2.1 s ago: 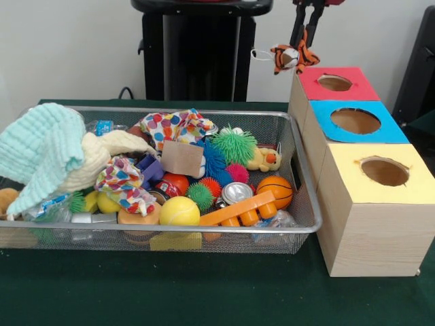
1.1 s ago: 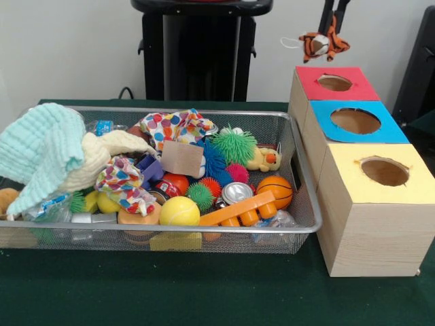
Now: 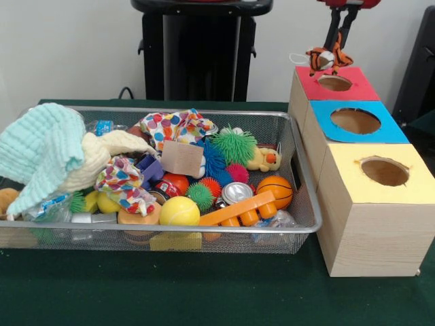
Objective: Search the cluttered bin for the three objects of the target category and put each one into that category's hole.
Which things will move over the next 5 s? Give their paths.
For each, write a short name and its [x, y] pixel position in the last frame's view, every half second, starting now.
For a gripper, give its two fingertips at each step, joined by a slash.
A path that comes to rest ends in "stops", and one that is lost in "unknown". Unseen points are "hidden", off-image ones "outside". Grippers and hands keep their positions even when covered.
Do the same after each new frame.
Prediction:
orange striped plush tiger: [329, 58] [323, 63] [320, 66] [323, 68] [326, 72] [326, 80] [328, 85] [329, 86] [343, 68] [350, 59] [344, 54]
gripper: [331, 49]/[331, 49] [324, 55]/[324, 55] [322, 56]/[322, 56] [325, 58]/[325, 58] [330, 62]/[330, 62] [328, 73]/[328, 73] [328, 82]/[328, 82] [329, 79]/[329, 79] [347, 57]/[347, 57] [353, 49]/[353, 49] [347, 45]/[347, 45]

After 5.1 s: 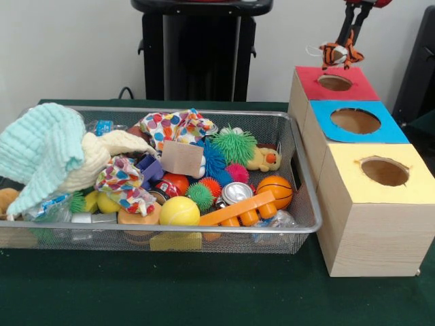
orange striped plush tiger: [342, 54] [332, 51] [331, 51] [321, 58] [311, 63] [314, 60] [320, 58] [326, 56] [334, 56] [334, 65] [336, 75]
gripper: [343, 44]/[343, 44] [335, 43]/[335, 43] [334, 43]/[334, 43] [322, 51]/[322, 51] [313, 56]/[313, 56] [317, 53]/[317, 53] [322, 50]/[322, 50] [330, 48]/[330, 48] [337, 49]/[337, 49] [343, 51]/[329, 47] [339, 51]/[325, 47]

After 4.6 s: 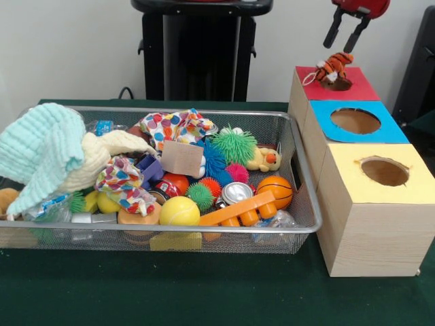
orange striped plush tiger: [334, 67] [336, 77] stops
gripper: [342, 51]/[329, 47] [339, 51]/[325, 47] [338, 52]/[324, 48] [338, 51]/[324, 48] [338, 51]/[324, 48] [338, 51]/[324, 48] [339, 49]/[324, 45] [351, 48]/[333, 45] [362, 50]/[351, 48] [357, 50]/[357, 50] [356, 57]/[356, 57]

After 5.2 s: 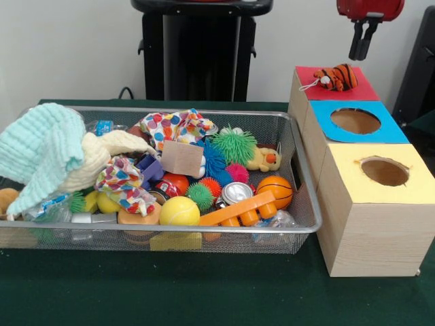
gripper: [355, 59]/[355, 59] [352, 60]/[352, 60] [354, 64]/[354, 64] [349, 74]/[349, 74] [339, 74]/[339, 74] [344, 72]/[344, 72] [338, 96]/[338, 96] [332, 104]/[332, 104] [334, 102]/[334, 102] [341, 80]/[341, 80] [344, 66]/[344, 66]

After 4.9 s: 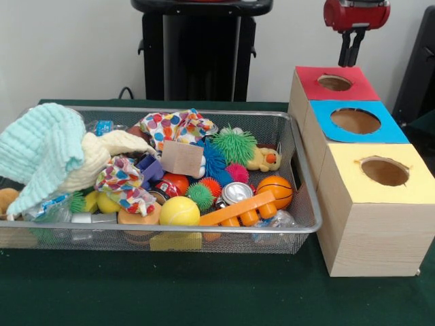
gripper: [344, 66]/[344, 66] [346, 65]/[346, 65] [343, 67]/[343, 67] [328, 68]/[328, 68] [316, 65]/[316, 65] [314, 67]/[314, 67] [327, 54]/[327, 54] [323, 36]/[323, 36] [299, 55]/[299, 55] [288, 68]/[288, 68] [287, 78]/[287, 78]

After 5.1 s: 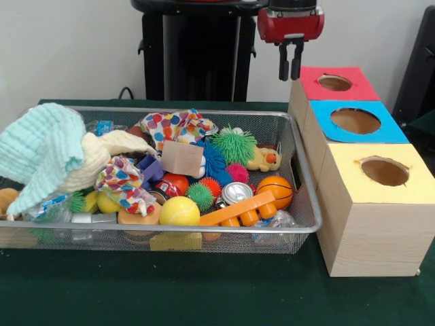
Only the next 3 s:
gripper: [291, 80]/[286, 81] [305, 83]/[284, 86] [312, 83]/[291, 87] [319, 82]/[298, 87] [308, 78]/[287, 84] [284, 66]/[262, 71] [281, 68]/[263, 74]

